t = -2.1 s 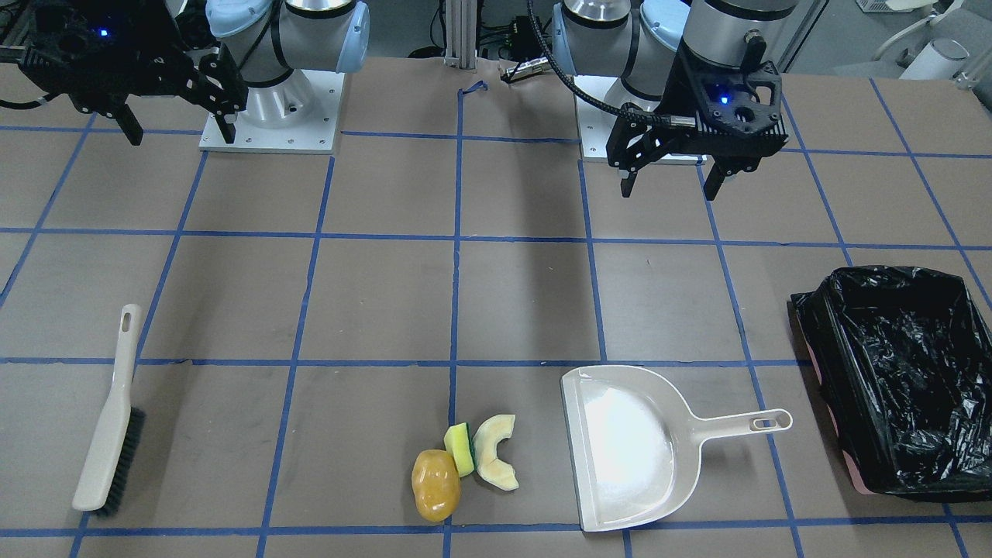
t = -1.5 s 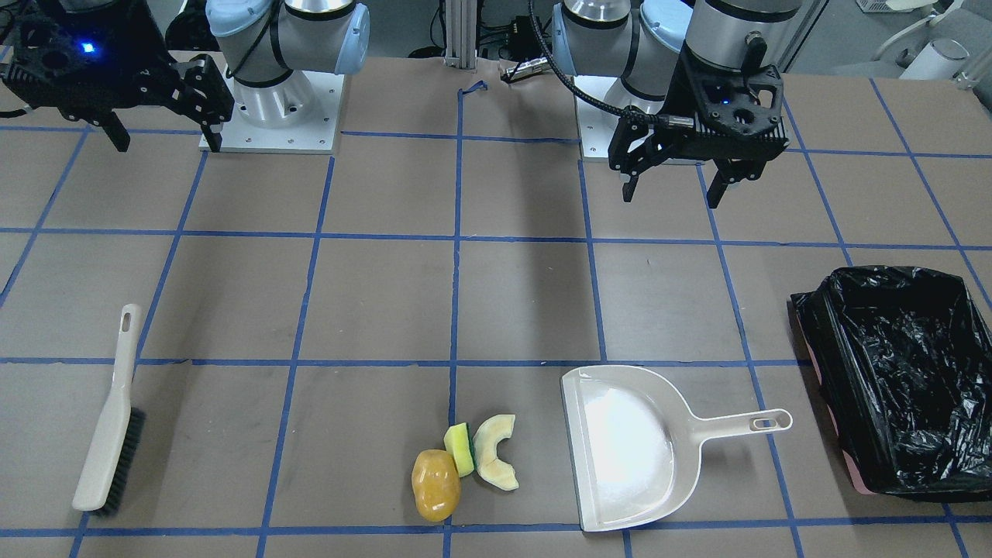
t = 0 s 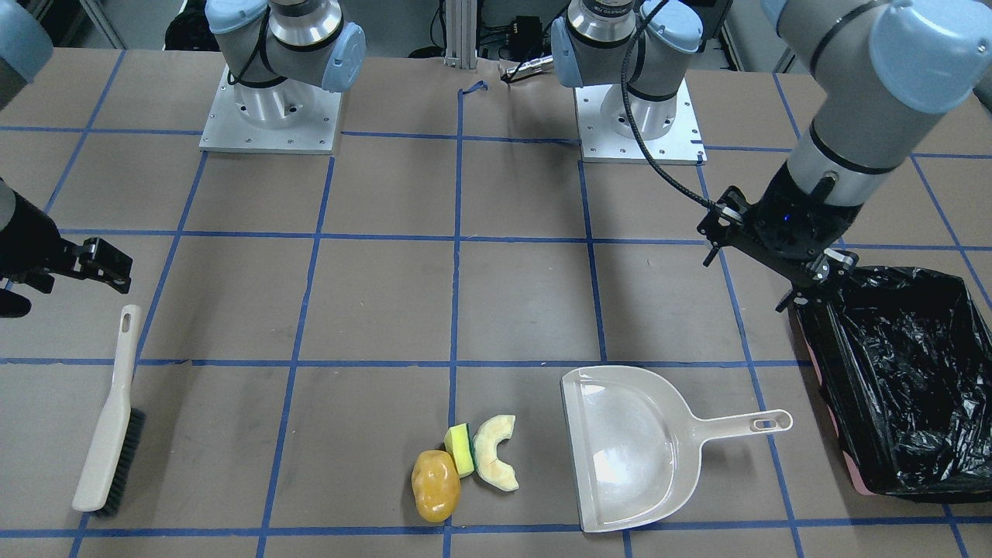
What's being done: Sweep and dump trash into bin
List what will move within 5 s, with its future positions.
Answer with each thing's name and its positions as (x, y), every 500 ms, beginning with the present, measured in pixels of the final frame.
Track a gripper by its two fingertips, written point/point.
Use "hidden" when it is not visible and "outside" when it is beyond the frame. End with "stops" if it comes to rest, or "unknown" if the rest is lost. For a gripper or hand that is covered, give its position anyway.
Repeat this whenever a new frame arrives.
white hand brush: (113, 415) (113, 415) (113, 415) (113, 415) (113, 415) (113, 415) (113, 415) (113, 415) (125, 416) (147, 417) (207, 423)
robot's left gripper: (775, 308)/(710, 266) (775, 379)/(734, 321) (771, 426)/(743, 365) (770, 444)/(748, 387) (762, 449)/(742, 395) (754, 448)/(736, 401) (745, 440)/(737, 417) (745, 440)/(738, 418) (740, 441)/(734, 419) (731, 443)/(726, 420) (731, 442)/(726, 420)
robot's right gripper: (128, 291)/(57, 291) (144, 325)/(79, 324) (161, 337)/(100, 338) (154, 341)/(103, 340) (153, 346)/(116, 346) (147, 353)/(108, 352) (143, 355)/(108, 354) (143, 354)/(116, 353) (146, 346)/(128, 346) (156, 348)/(138, 349) (225, 357)/(207, 358)

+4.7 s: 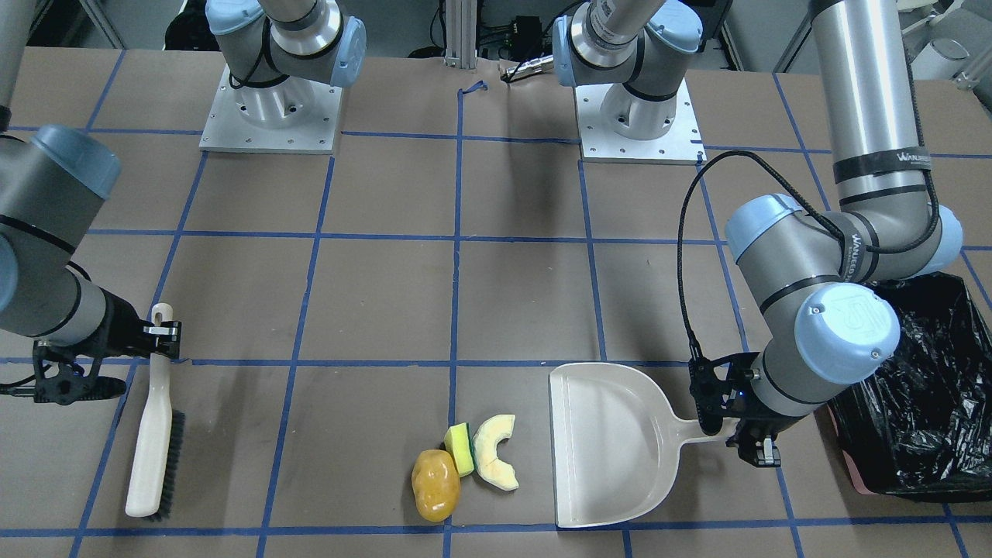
white hand brush: (155, 417) (238, 427) (308, 430) (349, 426) (384, 421) (424, 424) (464, 428) (502, 424) (539, 415) (575, 406) (590, 402)
orange-brown potato: (436, 485) (436, 485) (436, 485) (436, 485) (439, 487) (465, 499) (490, 512) (514, 515) (537, 514) (560, 513) (566, 513)
yellow-green sponge: (459, 450) (459, 450) (459, 450) (459, 450) (461, 450) (480, 455) (499, 460) (529, 462) (564, 463) (599, 463) (610, 462)
pale curved peel: (493, 451) (493, 451) (493, 451) (493, 451) (495, 451) (506, 447) (518, 443) (544, 437) (577, 431) (609, 424) (620, 421)
robot's right gripper: (179, 352)/(161, 353) (254, 360)/(237, 361) (332, 364)/(315, 364) (376, 363)/(359, 361) (405, 357)/(388, 355) (442, 357)/(426, 355) (487, 366)/(471, 363) (533, 363)/(517, 359) (562, 355)/(546, 352) (598, 349)/(582, 347) (628, 329)/(611, 326)

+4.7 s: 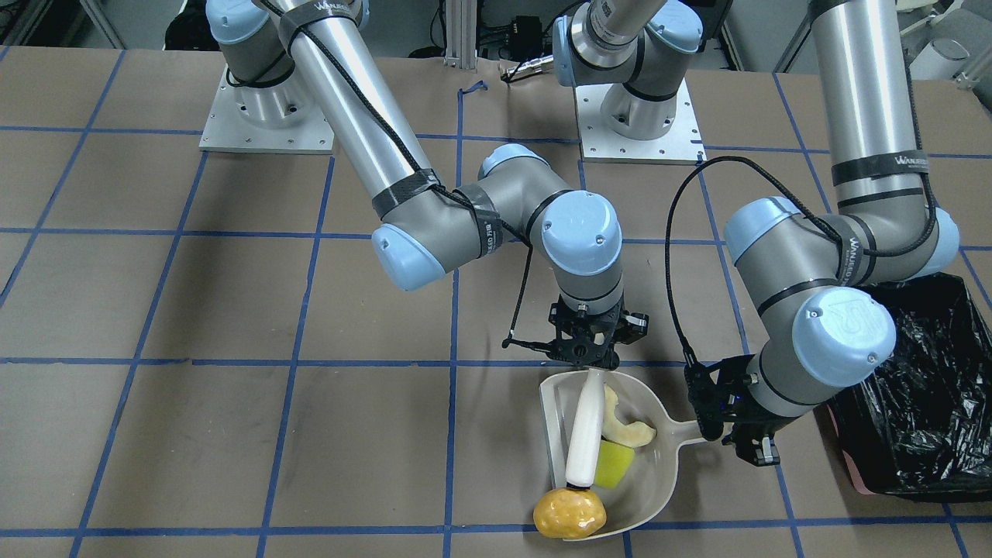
white hand brush: (589, 403) (590, 401) (588, 401) (553, 420) (518, 439) (505, 455) (506, 471) (508, 486) (521, 483) (543, 466) (556, 449)
orange-brown potato: (569, 513) (565, 513) (561, 513) (561, 513) (561, 513) (561, 513) (561, 513) (561, 513) (570, 511) (586, 506) (602, 502)
robot's right gripper: (609, 343)/(593, 341) (635, 321)/(618, 319) (616, 330)/(599, 327) (575, 346)/(558, 342) (536, 365)/(519, 362) (511, 391)/(493, 389) (514, 416)/(497, 414) (520, 419)/(503, 417) (542, 405)/(526, 403) (565, 387)/(548, 385) (575, 380)/(558, 378)

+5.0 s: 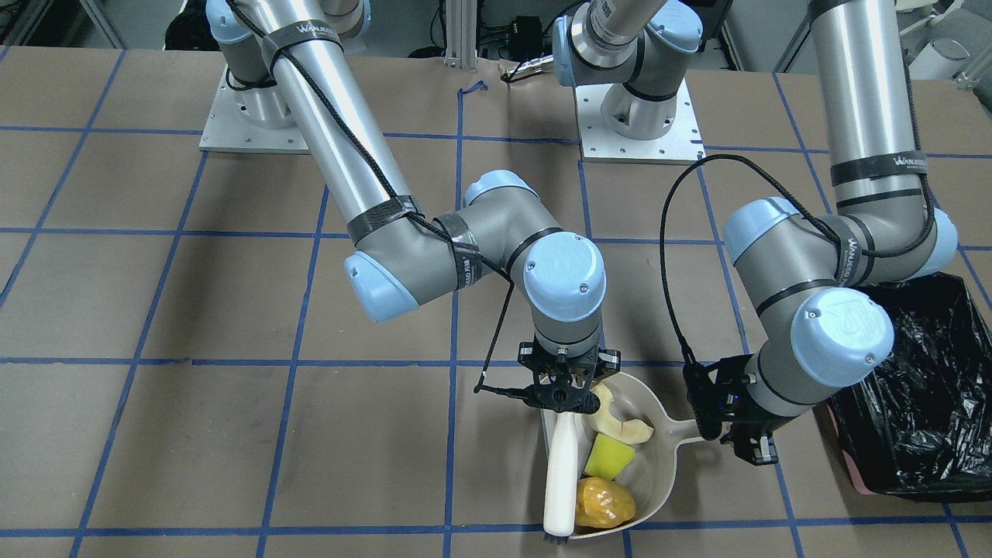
white hand brush: (563, 450) (475, 442) (387, 434) (299, 426) (220, 417) (142, 408) (104, 405) (108, 411) (111, 416) stops
white dustpan: (625, 451) (628, 452) (631, 452) (634, 453) (707, 423) (782, 392) (847, 366) (901, 344) (956, 322) (988, 313) (990, 317)
orange-brown potato: (601, 502) (605, 506) (609, 509) (612, 513) (693, 485) (776, 455) (843, 428) (894, 402) (944, 377) (971, 363) (958, 364)
yellow-green sponge: (609, 457) (611, 459) (613, 460) (615, 462) (688, 433) (763, 403) (829, 377) (886, 356) (943, 334) (977, 324) (975, 327)
pale curved peel: (617, 420) (618, 420) (620, 420) (622, 420) (689, 389) (759, 357) (824, 331) (883, 312) (941, 293) (980, 285) (987, 290)
robot's left gripper: (724, 440)/(718, 418) (724, 439)/(717, 417) (724, 440)/(717, 418) (737, 436)/(728, 413) (769, 412)/(758, 389) (866, 378)/(852, 355) (979, 335)/(964, 313) outside outside outside outside
robot's right gripper: (576, 379)/(560, 377) (533, 398)/(515, 396) (448, 389)/(430, 385) (304, 351)/(286, 349) (191, 332)/(172, 331) (135, 327)/(116, 327) (132, 346)/(114, 345) (135, 355)/(117, 354) (141, 356)/(123, 355) stops

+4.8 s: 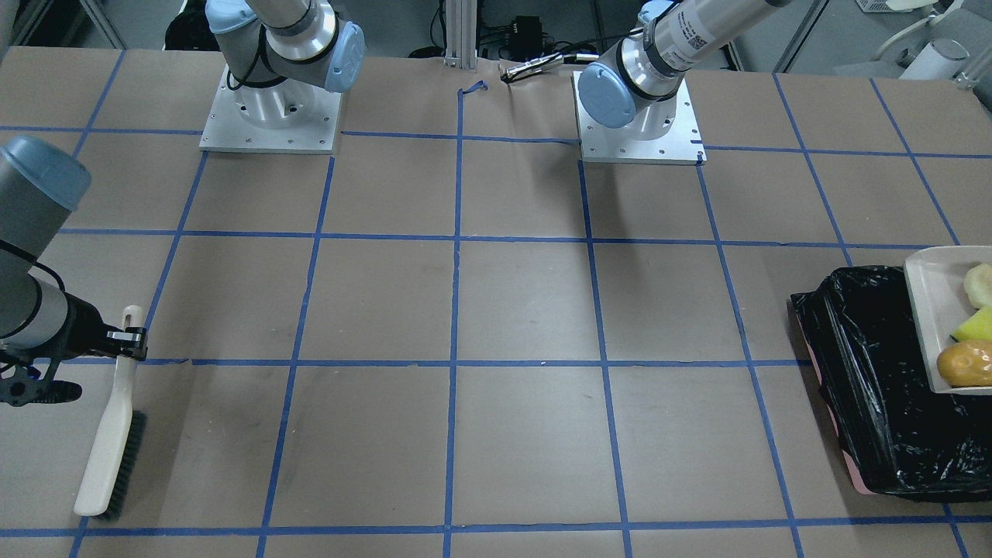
white dustpan: (990, 316) (990, 319) (990, 322) (990, 323) (990, 320) (990, 327) (936, 346) (864, 369) (791, 392) (735, 410) (685, 427)
orange-brown potato: (970, 364) (937, 363) (904, 362) (880, 350) (864, 328) (862, 325) (862, 325) (862, 325) (862, 325) hidden hidden
yellow-green sponge: (981, 327) (964, 327) (947, 327) (927, 339) (902, 361) (899, 364) hidden hidden hidden hidden hidden
pale curved peel: (989, 288) (983, 293) (978, 297) (948, 310) (897, 330) (890, 333) hidden hidden hidden hidden hidden
robot's left gripper: outside outside outside outside outside outside outside outside (874, 426)/(870, 401) (787, 444)/(780, 420) (747, 458)/(741, 434)
robot's right gripper: (144, 354)/(127, 354) (148, 355)/(114, 355) (131, 362)/(65, 360) (67, 341)/outside (88, 288)/outside (113, 240)/(18, 240) (229, 230)/(139, 234) (256, 217)/(166, 221) (270, 199)/(183, 206) (270, 195)/(185, 201) (274, 189)/(190, 195)

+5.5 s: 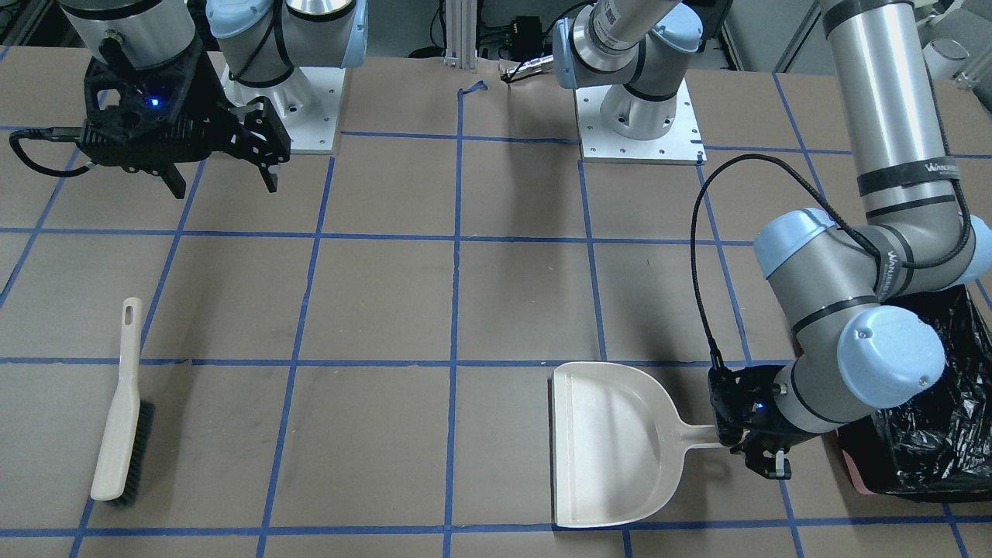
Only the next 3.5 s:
robot's left gripper: (735, 451)/(730, 428) (734, 449)/(730, 423) (751, 454)/(740, 410) (756, 384)/(739, 344) (719, 309)/(691, 275) (721, 270)/(648, 230) (730, 239)/(652, 222) (741, 210)/(663, 201)

